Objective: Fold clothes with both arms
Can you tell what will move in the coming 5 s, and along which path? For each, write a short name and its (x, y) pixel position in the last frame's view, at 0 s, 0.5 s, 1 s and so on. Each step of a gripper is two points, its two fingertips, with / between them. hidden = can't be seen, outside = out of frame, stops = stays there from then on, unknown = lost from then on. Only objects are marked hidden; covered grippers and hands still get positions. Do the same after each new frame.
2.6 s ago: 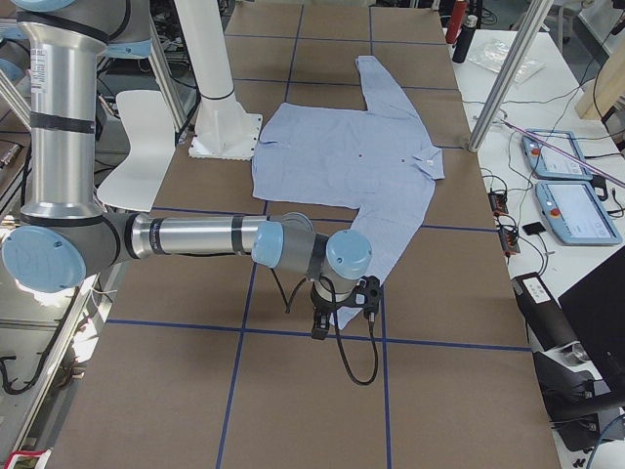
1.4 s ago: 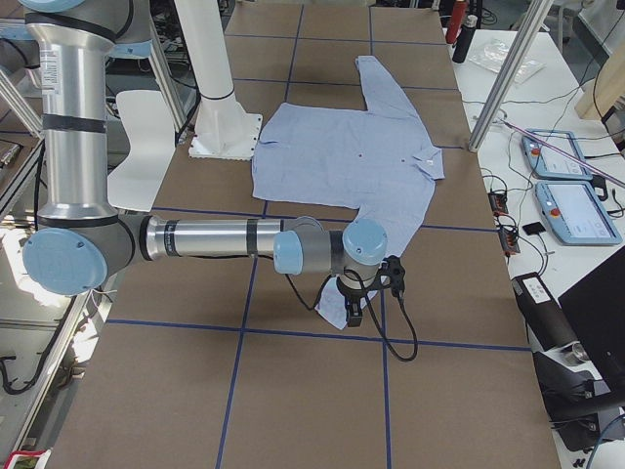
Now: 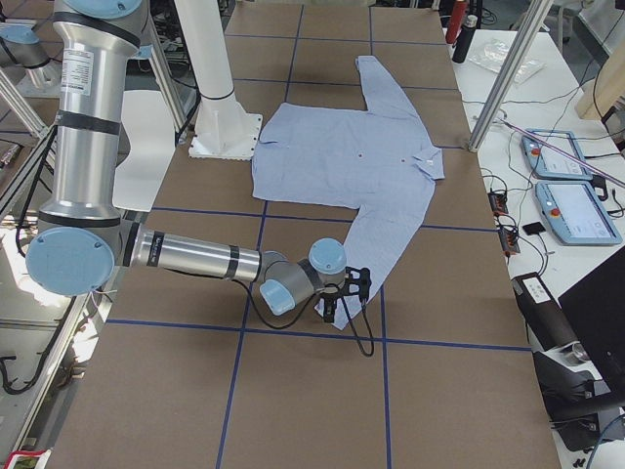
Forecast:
light blue shirt: (357, 171) (357, 171) (357, 171) (357, 171) (357, 170) (357, 168) (357, 167) (356, 162) (353, 155) stops
robot's right gripper: (333, 287)/(331, 316) (327, 293)/(324, 320) (324, 297)/(321, 323) (324, 302)/(322, 314) (325, 293)/(324, 302) (327, 290)/(327, 293) (339, 260)/(339, 263) (363, 203)/(364, 205) (377, 136)/(378, 137) (376, 117)/(376, 118) (372, 121)/(372, 123)

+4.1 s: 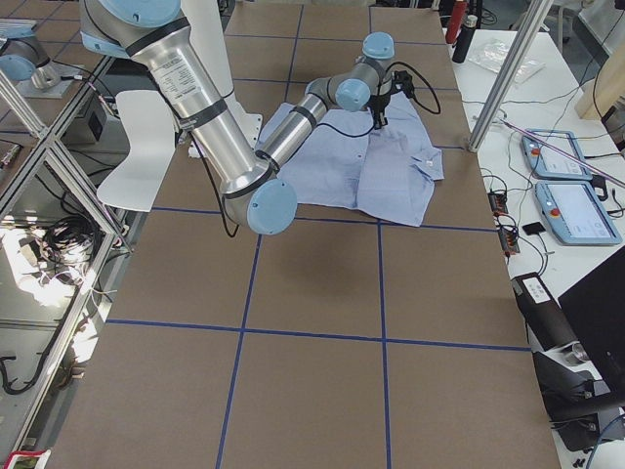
robot's left gripper: outside outside outside outside outside outside/(367, 1) (366, 21)/(368, 28) (359, 46)/(365, 54) (361, 54)/(366, 61) stops
robot's right gripper: (377, 127)/(378, 129) (374, 118)/(374, 119) (372, 123)/(373, 124) (370, 125)/(371, 127) (362, 111)/(369, 119) (363, 106)/(373, 117) (367, 111)/(376, 124) (372, 136)/(379, 152) (374, 140)/(382, 158) stops

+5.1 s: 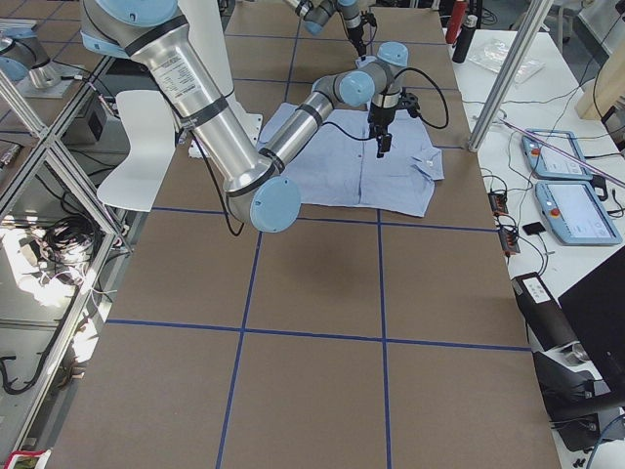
robot's left gripper: (361, 57)/(364, 61) (362, 59)/(363, 59) (366, 55)/(366, 56) (377, 54)/(377, 54) (388, 60)/(388, 60) (390, 81)/(390, 81) (398, 91)/(398, 91) (389, 100)/(389, 100) (381, 112)/(381, 112) (355, 145)/(356, 145) (332, 157)/(333, 158)
robot's right gripper: (372, 139)/(379, 157) (372, 139)/(380, 157) (373, 140)/(380, 158) (368, 151)/(374, 170) (363, 168)/(369, 187) (363, 178)/(368, 198) stops

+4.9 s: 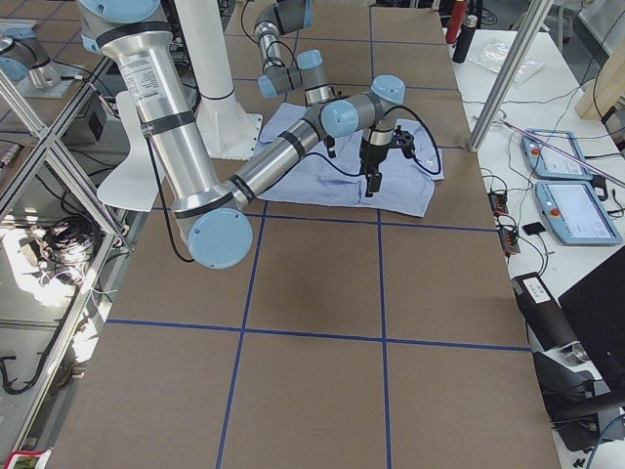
robot's left gripper: (333, 157)/(333, 158) (331, 144)/(333, 145) (338, 122)/(341, 125) (333, 96)/(337, 101) (329, 81)/(332, 87) stops
robot's right gripper: (363, 176)/(368, 196) (362, 174)/(367, 194) (358, 161)/(362, 182) (335, 148)/(334, 169) (298, 152)/(294, 171) (270, 175)/(264, 193) (259, 182)/(253, 200) (254, 188)/(250, 201) (253, 192)/(251, 199) stops

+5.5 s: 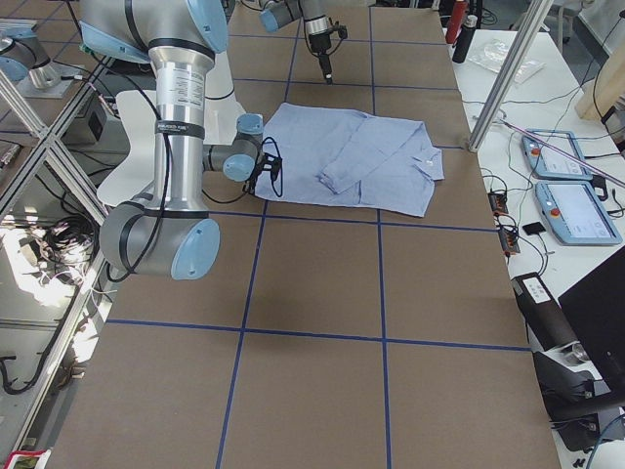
robot's left gripper: (328, 80)/(330, 85) (327, 80)/(330, 86) (317, 83)/(320, 92) (297, 91)/(300, 101) (287, 96)/(290, 106) (284, 97)/(287, 108) (284, 100)/(286, 109) (285, 102)/(286, 109) (285, 104)/(286, 108) (286, 105)/(286, 105) (286, 102)/(286, 102)
robot's right gripper: (252, 194)/(252, 194) (254, 186)/(254, 186) (259, 178)/(259, 178) (262, 174)/(262, 174) (263, 174)/(263, 174) (265, 173)/(265, 173) (265, 173)/(265, 174) (266, 174)/(266, 174) (267, 174)/(267, 174) stops

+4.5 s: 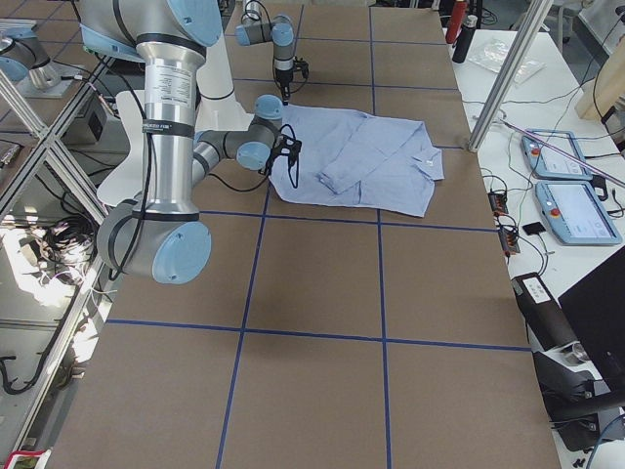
light blue shirt: (350, 160) (350, 158) (350, 156) (347, 153) (343, 150) (341, 150) (339, 150) (343, 150) (351, 151) (358, 151) (364, 151)
robot's left gripper: (286, 105)/(286, 105) (286, 101)/(286, 102) (283, 90)/(283, 90) (282, 85)/(282, 85) (275, 81)/(275, 81) (267, 81)/(267, 81) (269, 82)/(269, 82) (281, 80)/(281, 80) (300, 78)/(300, 78) (320, 81)/(320, 81) (338, 78)/(338, 78)
robot's right gripper: (268, 173)/(268, 173) (271, 171)/(271, 171) (274, 165)/(274, 165) (274, 163)/(274, 163) (266, 163)/(266, 163) (257, 162)/(257, 162) (265, 163)/(265, 163) (285, 169)/(285, 169) (303, 169)/(303, 169) (331, 167)/(331, 167) (355, 170)/(355, 170)

